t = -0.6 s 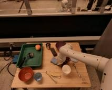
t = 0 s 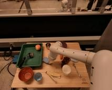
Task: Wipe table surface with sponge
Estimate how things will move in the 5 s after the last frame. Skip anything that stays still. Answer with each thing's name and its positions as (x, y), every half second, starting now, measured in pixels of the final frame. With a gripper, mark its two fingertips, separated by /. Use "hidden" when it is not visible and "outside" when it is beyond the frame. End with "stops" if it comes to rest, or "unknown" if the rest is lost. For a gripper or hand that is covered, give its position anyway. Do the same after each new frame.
blue sponge: (47, 61) (48, 61) (50, 62) (52, 63) (50, 59) (47, 60) (49, 64) (53, 66) (53, 63) (50, 60) (50, 63)
robot's right gripper: (49, 63)/(48, 62) (51, 65)/(50, 64) (54, 67)/(54, 66) (55, 66)/(55, 65) (52, 61)/(52, 60) (49, 62)/(49, 61) (52, 67)/(52, 66) (56, 71)/(55, 70) (57, 66)/(56, 65) (53, 62)/(52, 61) (52, 65)/(52, 64)

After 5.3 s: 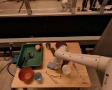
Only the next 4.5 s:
blue sponge: (51, 66) (51, 69) (46, 71) (45, 68) (45, 64) (47, 61) (51, 61) (55, 62) (54, 67) (49, 69)
yellow banana: (55, 75) (54, 75) (50, 77) stops
wooden toothbrush: (51, 77) (51, 78) (49, 80) stops
robot's right gripper: (54, 69)/(54, 67) (54, 72)/(54, 71) (49, 73)/(48, 72) (47, 69)/(46, 68) (47, 63)/(46, 62) (50, 60)/(50, 59) (56, 60)/(56, 59) (59, 63)/(58, 62) (58, 68)/(58, 67) (53, 69)/(52, 68)

